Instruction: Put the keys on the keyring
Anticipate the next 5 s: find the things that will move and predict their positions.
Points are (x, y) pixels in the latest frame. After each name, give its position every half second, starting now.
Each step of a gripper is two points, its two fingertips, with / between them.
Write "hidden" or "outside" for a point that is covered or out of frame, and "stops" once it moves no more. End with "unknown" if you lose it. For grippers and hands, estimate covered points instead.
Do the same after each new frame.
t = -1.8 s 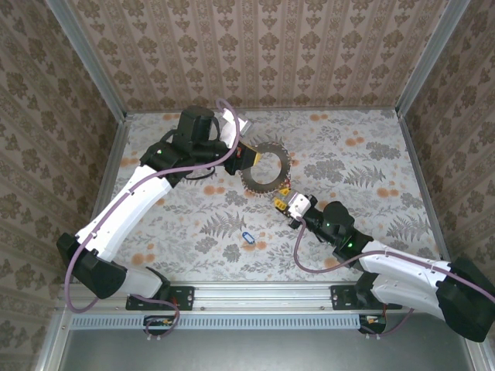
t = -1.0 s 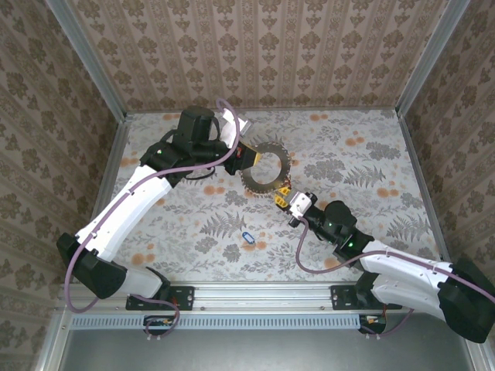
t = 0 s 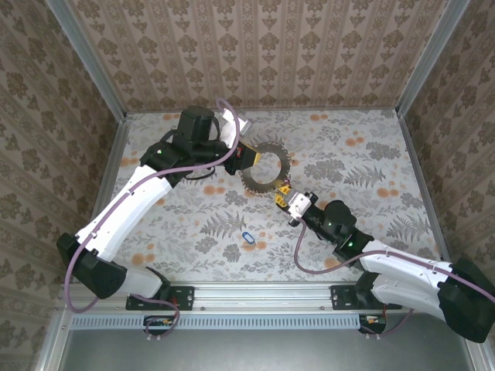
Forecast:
metal ring disc with small keyrings: (265, 168) (265, 167) (265, 167) (265, 167) (267, 167) (266, 174) (272, 184) (275, 190) (273, 202) (270, 200) (264, 203)
key with red tag: (287, 183) (287, 182) (287, 182) (287, 181) (287, 181) (290, 185) (293, 192) (267, 205) (258, 212) (259, 215) (249, 210)
robot's left gripper: (258, 155)/(259, 156) (258, 155)/(259, 156) (257, 154)/(258, 155) (258, 154)/(259, 155) (255, 153)/(256, 154) (254, 163)/(255, 162) (254, 181)/(261, 178) (241, 182)/(255, 178) (221, 166)/(237, 164) (225, 159)/(239, 165) (227, 157)/(241, 164)
robot's right gripper: (276, 193)/(279, 189) (276, 193)/(279, 190) (275, 191)/(277, 188) (276, 188)/(277, 187) (282, 186)/(282, 186) (289, 187)/(289, 187) (291, 190)/(291, 190) (290, 184)/(290, 183) (279, 182)/(279, 182) (280, 185)/(280, 184) (272, 197)/(272, 196)

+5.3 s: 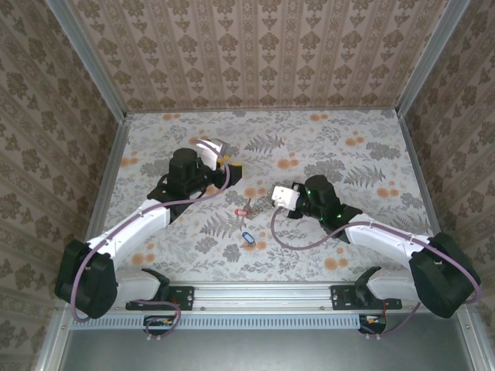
metal ring disc with small keyrings: (264, 203) (267, 206) (269, 208) (271, 207) (272, 206) (273, 205) (274, 204) stops
key with red tag: (243, 210) (248, 222) (252, 229) (255, 228) (257, 227) (258, 227) (258, 226) (259, 226) (261, 225) stops
robot's left gripper: (228, 158)/(242, 165) (242, 157)/(254, 163) (261, 179)/(270, 181) (267, 186)/(275, 187) (266, 190)/(274, 191) (271, 188)/(278, 190) (272, 188)/(280, 190) (277, 188)/(281, 190) (279, 191)/(281, 193) (277, 202)/(279, 203) (269, 189)/(271, 194)
robot's right gripper: (277, 194)/(277, 194) (278, 194)/(278, 193) (279, 192)/(279, 192) (279, 191)/(280, 191) (281, 189)/(281, 189) (282, 188)/(282, 188) (283, 188)/(284, 187) stops

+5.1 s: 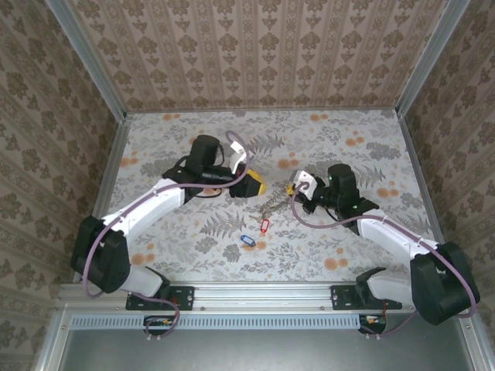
metal ring disc with small keyrings: (275, 202) (275, 201) (277, 207) (276, 206) (275, 206) (275, 204) (272, 195) (265, 184) (262, 182) stops
key with red tag: (263, 223) (268, 223) (281, 233) (282, 230) (279, 229) (279, 227) (275, 221) (267, 211) stops
robot's left gripper: (262, 181)/(266, 188) (264, 169)/(267, 178) (273, 177)/(274, 189) (273, 183)/(273, 189) (274, 185)/(274, 190) (275, 185)/(275, 187) (273, 182)/(273, 182) (260, 165)/(260, 165) (258, 165)/(258, 165) stops
robot's right gripper: (287, 189)/(287, 189) (281, 184)/(281, 184) (278, 189)/(278, 189) (277, 188)/(277, 188) (276, 187)/(276, 187) (276, 186)/(276, 186) (279, 188)/(279, 181) (269, 214)/(269, 208) (254, 249)/(254, 241) (254, 241)/(256, 232) (256, 244)/(257, 237)

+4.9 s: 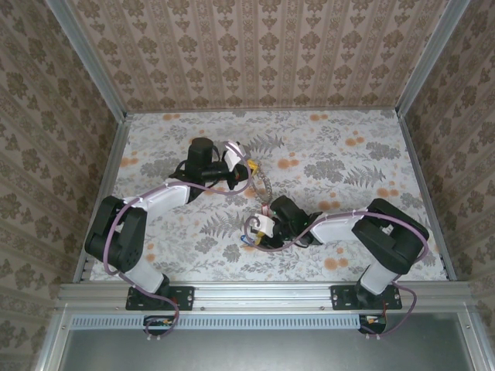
metal ring disc with small keyrings: (261, 183) (261, 183) (261, 183) (262, 187) (266, 202) (270, 216) (270, 214) stops
key with red tag: (265, 210) (265, 211) (265, 211) (266, 215) (272, 225) (278, 235) (276, 236) (273, 237) stops
key with blue tag: (247, 242) (248, 242) (251, 243) (264, 239) (283, 222) (302, 204) (294, 202) (286, 200) (277, 198) (273, 198) (272, 197)
robot's left gripper: (256, 167)/(256, 167) (256, 168)/(256, 168) (256, 168)/(256, 168) (256, 170)/(256, 170) (258, 177)/(258, 177) (268, 200)/(268, 200) (270, 197)/(270, 197) stops
robot's right gripper: (256, 244)/(257, 236) (254, 246)/(255, 243) (255, 246)/(255, 245) (262, 230)/(262, 230) (295, 203)/(295, 202) (302, 200)/(302, 199) (293, 204)/(294, 203) (285, 198)/(285, 197) (276, 196)/(276, 195) (273, 194)/(273, 193) (272, 191)/(273, 190)

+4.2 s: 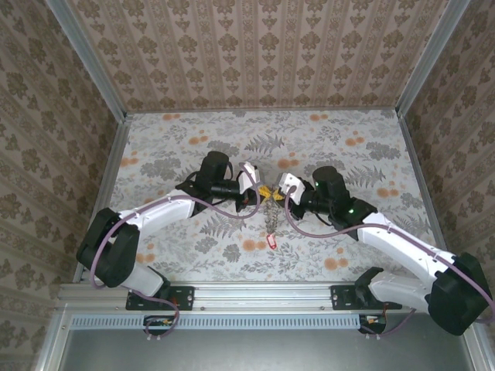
robot's right gripper: (274, 196)/(274, 195) (272, 193)/(273, 192) (275, 190)/(275, 190) (276, 190)/(276, 190) (282, 190)/(286, 184) (283, 197)/(287, 190) (276, 201)/(278, 194) (275, 201)/(276, 197) stops

